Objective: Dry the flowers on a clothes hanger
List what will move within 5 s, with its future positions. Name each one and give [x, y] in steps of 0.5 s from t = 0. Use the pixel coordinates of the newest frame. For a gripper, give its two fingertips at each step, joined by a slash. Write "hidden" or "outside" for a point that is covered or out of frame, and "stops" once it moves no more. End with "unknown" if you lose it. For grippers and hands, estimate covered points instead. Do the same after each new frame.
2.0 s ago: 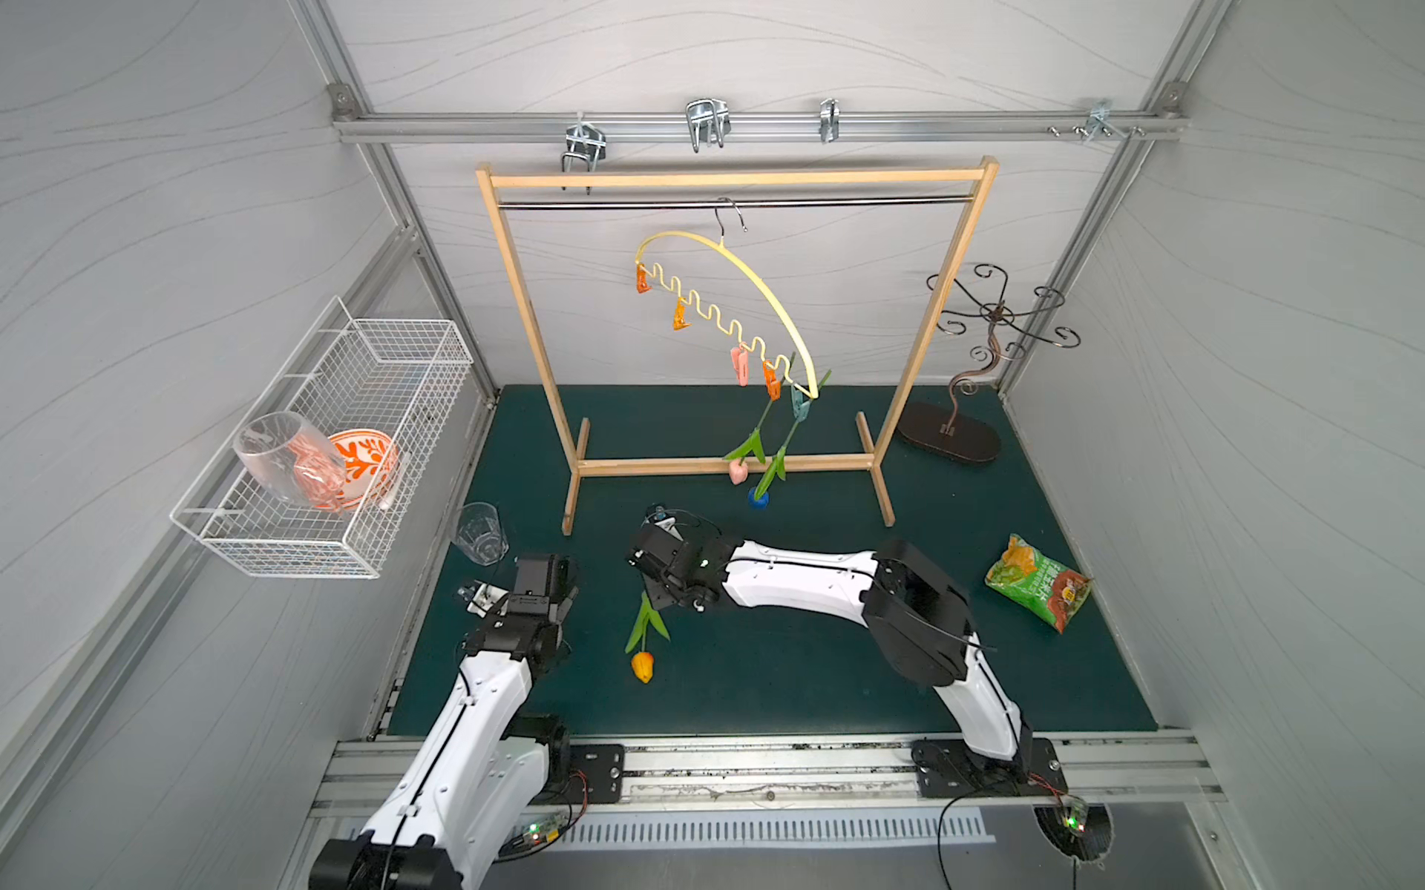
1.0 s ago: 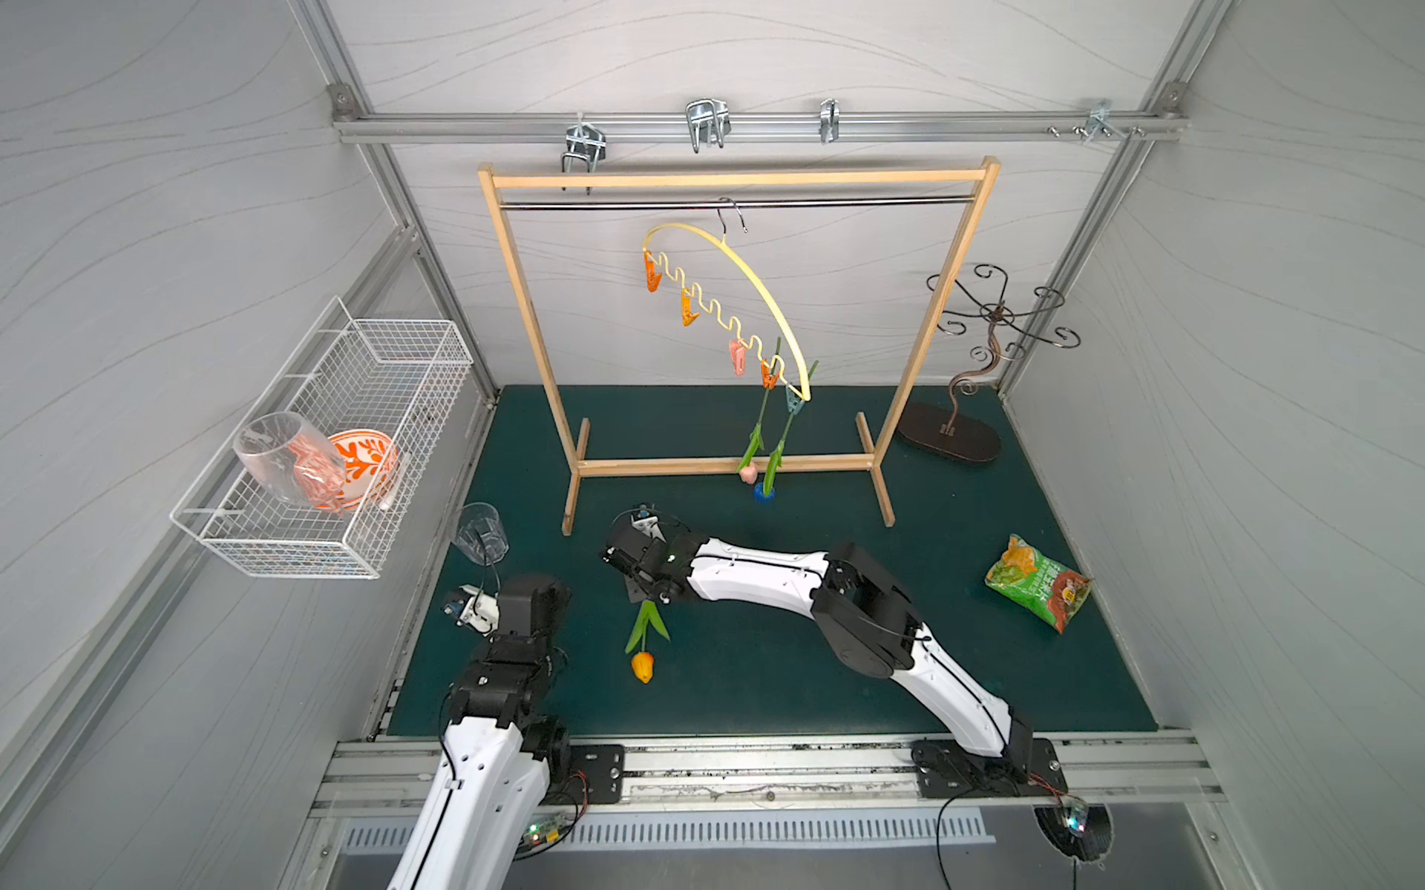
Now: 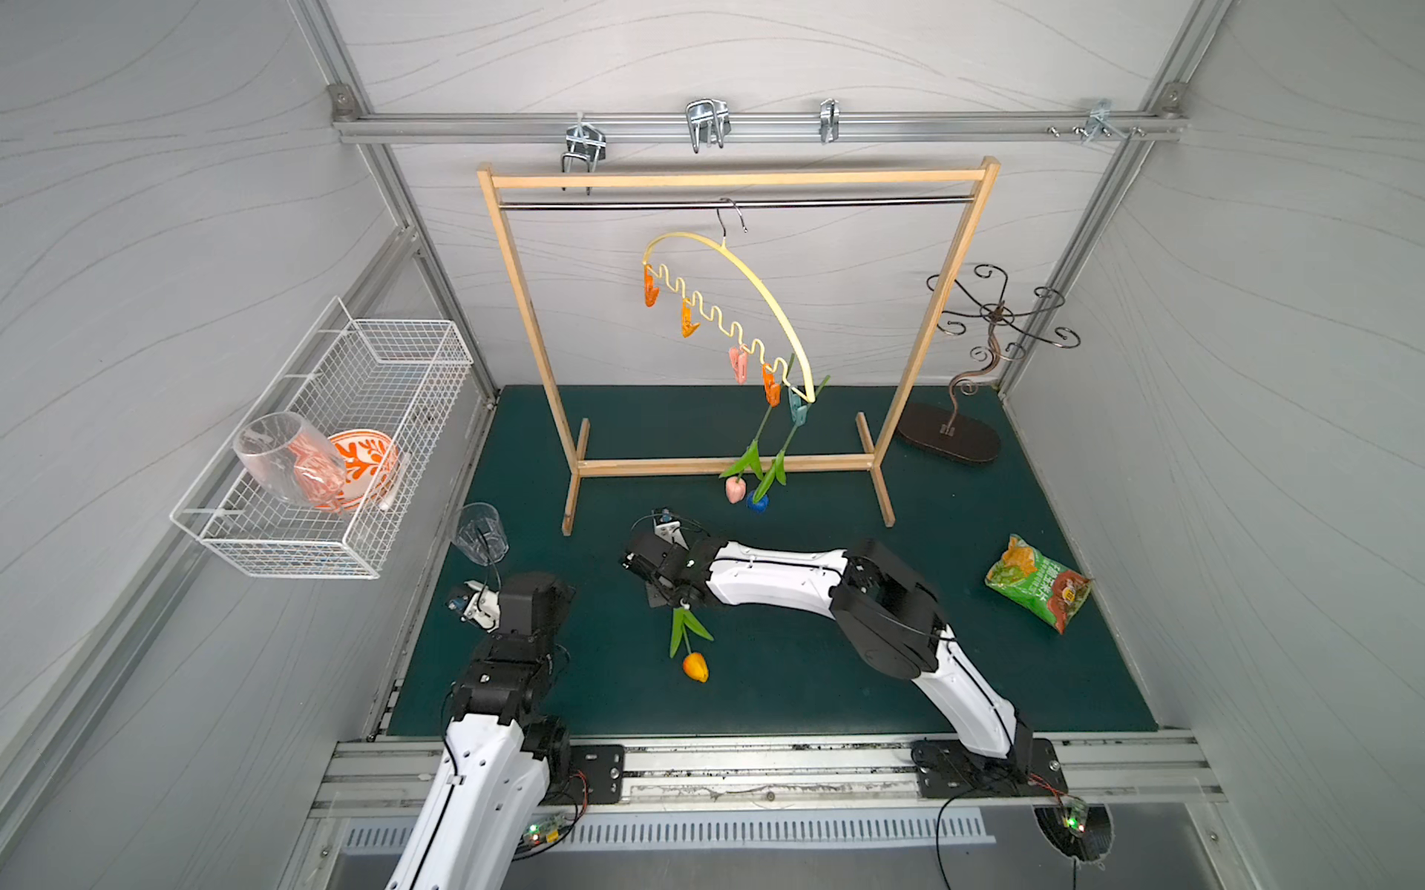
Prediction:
orange tulip: [684, 621] [710, 623] [733, 543] [771, 517] [803, 498] [815, 496] stops
left gripper: [550, 605]/[568, 592] [563, 583]/[581, 596] [581, 558]/[606, 581] [636, 483]/[664, 493] [689, 414]/[709, 434] [725, 383]/[737, 398] [744, 371]/[758, 376] [749, 359]/[766, 361] [748, 352]/[770, 356] stops
right gripper: [650, 583]/[644, 574] [675, 581]/[668, 570] [719, 518]/[719, 507] [761, 494]/[761, 483] [794, 477]/[794, 466] [805, 474]/[805, 463] stops

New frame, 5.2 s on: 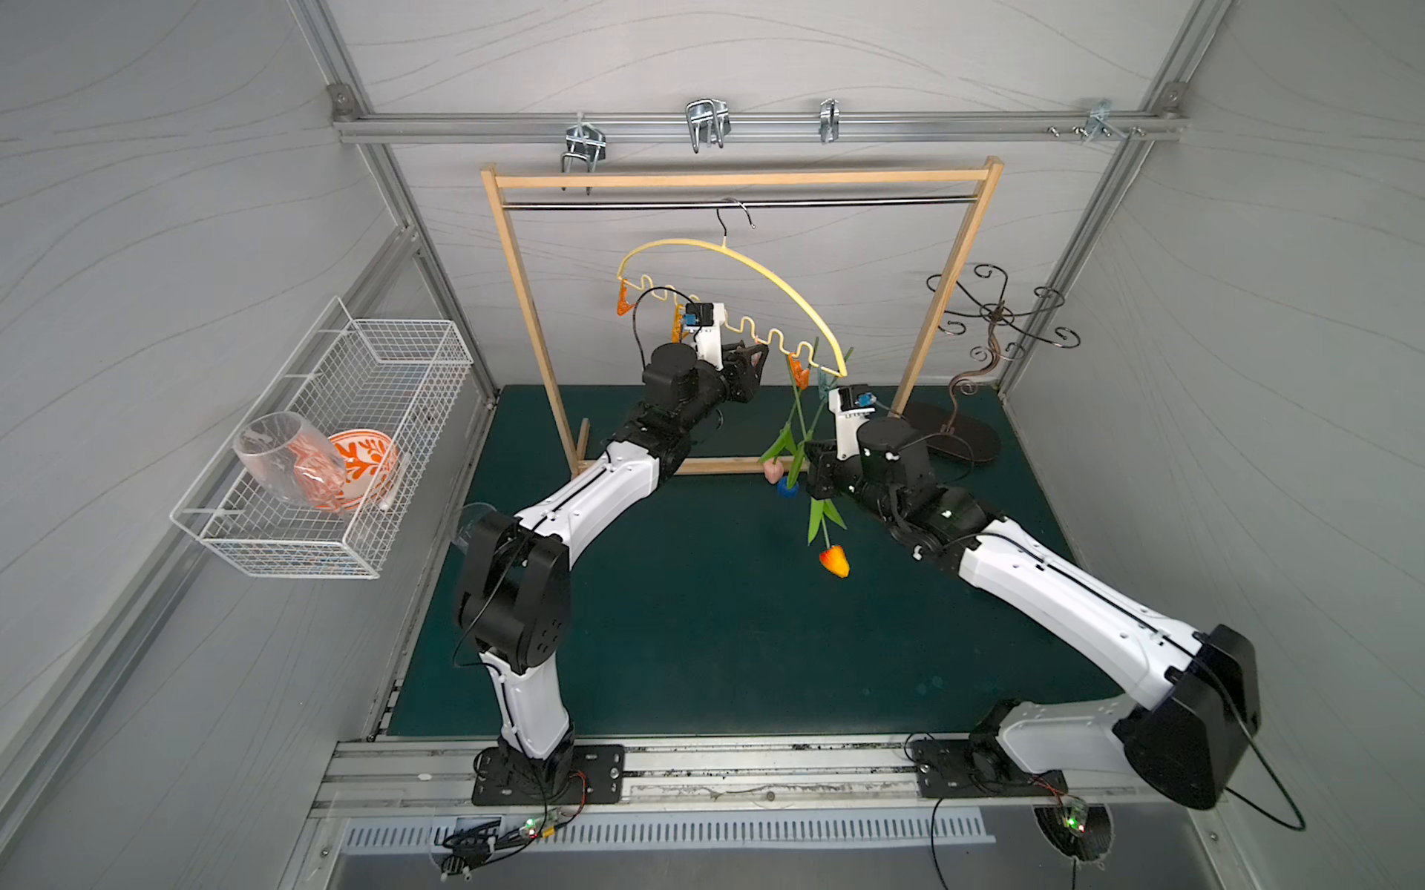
orange tulip: [822, 496] [817, 494] [795, 487] [775, 473] [764, 461] [762, 460] [761, 463] [758, 465] [754, 467] [737, 442] [716, 407]
yellow clip hanger: [733, 303] [728, 300] [721, 300] [718, 305] [713, 304] [710, 303] [710, 303] [710, 303] [714, 304] [710, 300] [704, 294]
left gripper: [748, 347]/[768, 349] [748, 347]/[764, 347] [746, 347]/[762, 349] [744, 349]/[759, 349] [743, 349]/[758, 350] [741, 350]/[757, 352] [741, 352]/[757, 352] [741, 352]/[757, 352] [738, 352]/[762, 355] [729, 363]/[753, 368] [718, 379]/[738, 384]
right gripper: [810, 474]/[810, 463] [806, 472]/[806, 461] [790, 467]/[790, 456] [773, 452]/[773, 441] [762, 439]/[762, 428] [758, 438]/[758, 426] [756, 441]/[756, 429] [753, 441]/[753, 429] [751, 449]/[748, 421] stops

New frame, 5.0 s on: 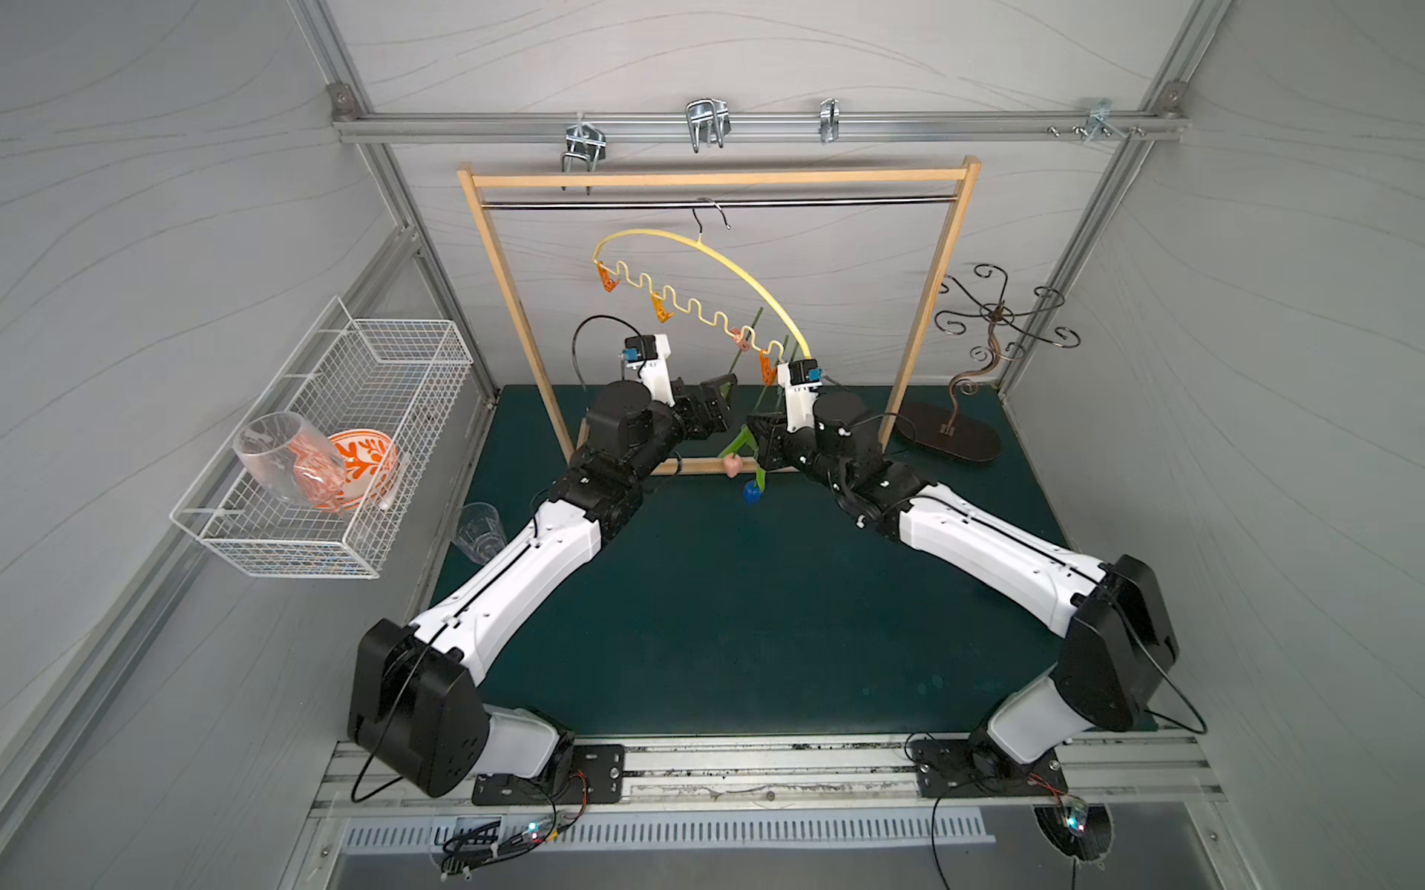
orange tulip: [715, 405] [725, 444] [725, 425] [721, 428] [719, 427] [714, 433] [710, 434] stops
pink clothespin: [739, 343] [732, 363] [739, 360] [735, 364] [728, 359] [727, 364] stops
left gripper: [717, 380]/[737, 385] [656, 439]/[677, 469] [638, 518]/[659, 546] [644, 537]/[664, 561] [653, 533]/[672, 557] [661, 530]/[677, 555] [643, 523]/[662, 547] [615, 527]/[632, 545] [601, 513]/[613, 534] stops
right gripper: [757, 454]/[748, 418] [776, 489]/[761, 454] [860, 555]/[846, 518] [895, 549]/[887, 518] [908, 539]/[903, 511] [904, 541]/[902, 513] stops

